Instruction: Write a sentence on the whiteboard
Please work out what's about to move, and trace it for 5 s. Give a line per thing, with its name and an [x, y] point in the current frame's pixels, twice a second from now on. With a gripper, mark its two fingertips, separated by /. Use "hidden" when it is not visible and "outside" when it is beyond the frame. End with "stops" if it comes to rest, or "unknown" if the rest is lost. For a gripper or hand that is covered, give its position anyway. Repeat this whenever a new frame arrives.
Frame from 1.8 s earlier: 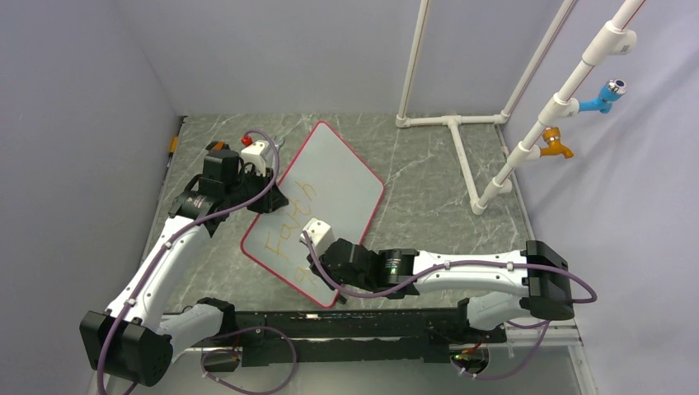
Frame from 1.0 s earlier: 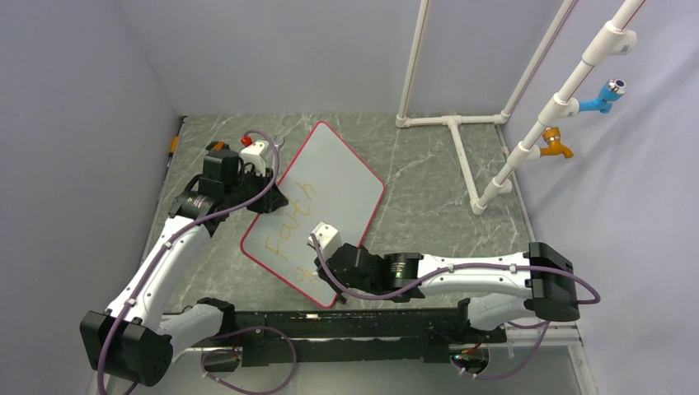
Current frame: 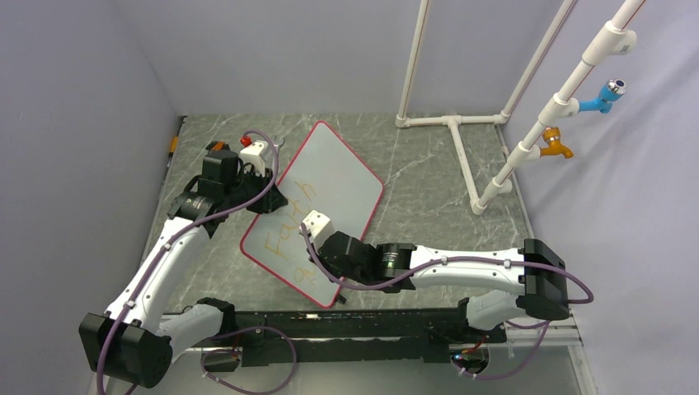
white marker pen: hidden hidden hidden hidden [342, 255] [338, 252] [333, 247] [330, 248] [327, 250] [330, 255] [335, 263]
robot's right gripper: [315, 259]/[318, 257] [314, 258]/[316, 255] [316, 260]/[319, 257] [324, 264]/[326, 262] [329, 263]/[332, 260] [338, 241]/[341, 239] [328, 244]/[330, 242] [324, 247]/[326, 244] [322, 250]/[324, 247] [325, 254]/[327, 252] [331, 263]/[333, 261]

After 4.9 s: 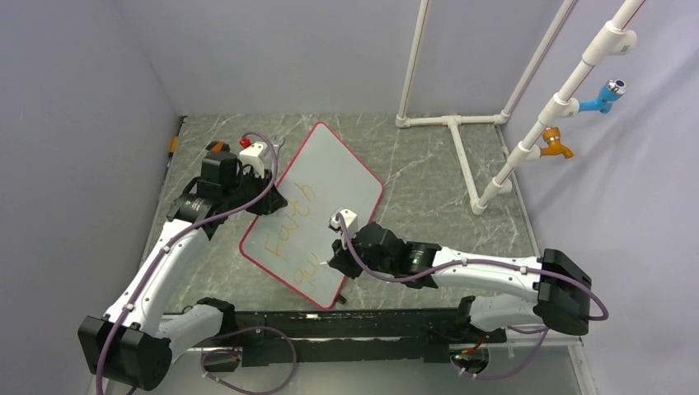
white marker pen: [335, 263] [334, 259] [321, 250] [320, 250] [322, 249] [336, 242] [338, 243] [337, 245] stops
robot's right gripper: [330, 262]/[332, 260] [330, 259]/[332, 257] [315, 249]/[318, 247] [314, 249]/[316, 246] [316, 247]/[318, 245] [328, 242]/[330, 239] [333, 241]/[335, 239] [331, 245]/[333, 242] [326, 248]/[328, 245] [330, 255]/[332, 253] [330, 247]/[332, 244]

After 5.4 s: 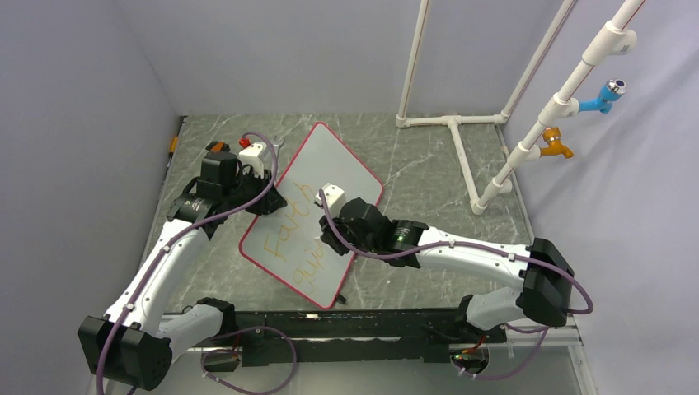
white marker pen: [329, 239] [327, 237] [333, 243] [337, 246] [341, 246] [339, 242] [336, 239] [336, 236] [334, 231] [334, 233] [338, 239]
robot's right gripper: [322, 238]/[325, 235] [318, 234]/[321, 231] [327, 242]/[329, 240] [332, 246]/[334, 244] [338, 245]/[340, 243] [332, 239]/[334, 237] [330, 238]/[333, 236] [332, 233]/[334, 231] [329, 229]/[331, 227] [327, 234]/[330, 231] [331, 240]/[334, 238]

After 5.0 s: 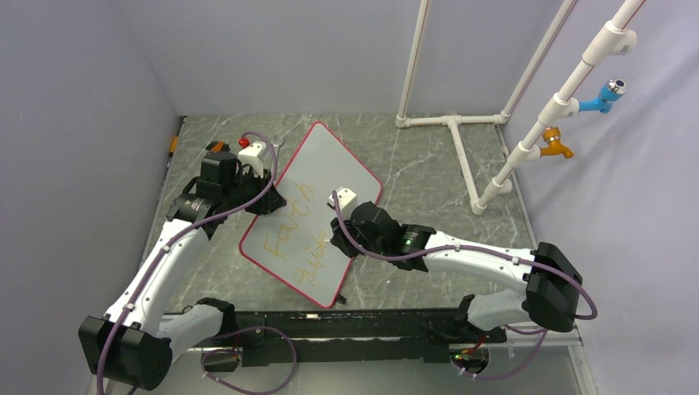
white marker pen: [339, 240] [342, 238] [348, 224] [348, 217] [345, 217] [342, 217] [340, 217] [340, 219] [343, 221] [347, 223] [351, 226]
robot's right gripper: [332, 241]/[334, 238] [338, 239]/[341, 236] [343, 221]/[346, 219] [342, 214]/[345, 212] [340, 215]/[343, 213] [337, 215]/[339, 213] [334, 216]/[337, 214] [333, 220]/[335, 218] [335, 223]/[337, 221] [342, 220]/[344, 218] [345, 225]/[347, 223]

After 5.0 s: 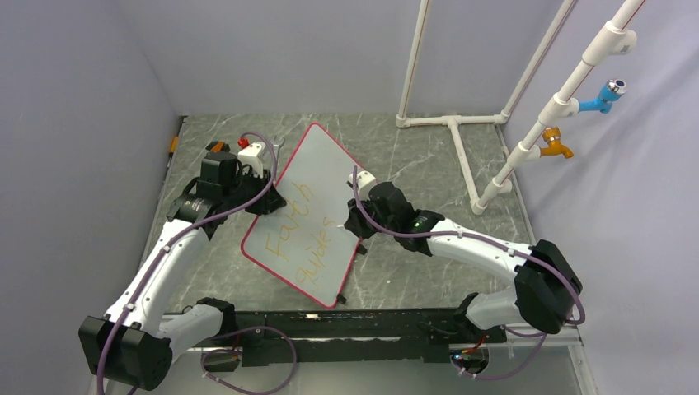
white marker pen: [352, 226] [344, 232] [356, 218] [367, 207] [369, 205] [365, 201] [360, 195] [358, 194] [356, 200] [361, 201] [361, 208]
robot's left gripper: [279, 200]/[284, 201] [280, 200]/[284, 201] [282, 198]/[287, 199] [290, 190]/[295, 191] [285, 199]/[290, 201] stops
robot's right gripper: [345, 225]/[348, 224] [338, 237]/[340, 235] [353, 212]/[355, 210] [362, 204]/[365, 203] [363, 204]/[366, 202] [358, 197]/[361, 196] [353, 190]/[356, 189] [351, 192]/[354, 190] [350, 199]/[352, 198] [355, 199]/[358, 198] [355, 207]/[357, 206]

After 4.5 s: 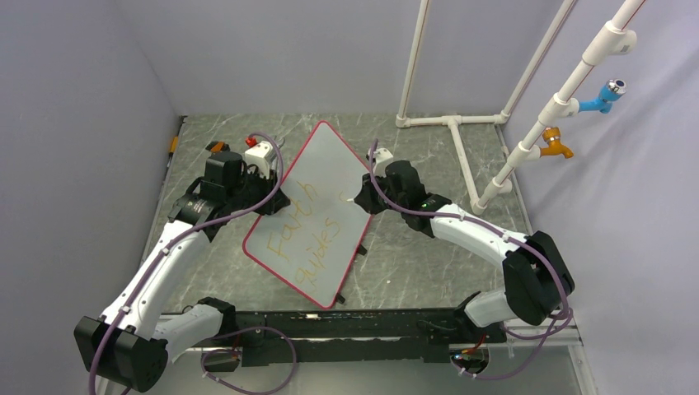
white marker pen: [362, 201] [360, 208] [361, 203] [362, 197] [360, 195] [359, 190] [360, 184] [358, 182] [355, 180] [356, 185] [363, 197]
robot's right gripper: [355, 200]/[358, 199] [354, 208]/[357, 207] [357, 194]/[359, 193] [358, 194]/[361, 193] [356, 194]/[358, 193] [354, 190]/[356, 189] [354, 182]/[356, 181] [353, 182]/[356, 181] [348, 176]/[350, 175] [351, 187]/[353, 186] [356, 197]/[359, 196]

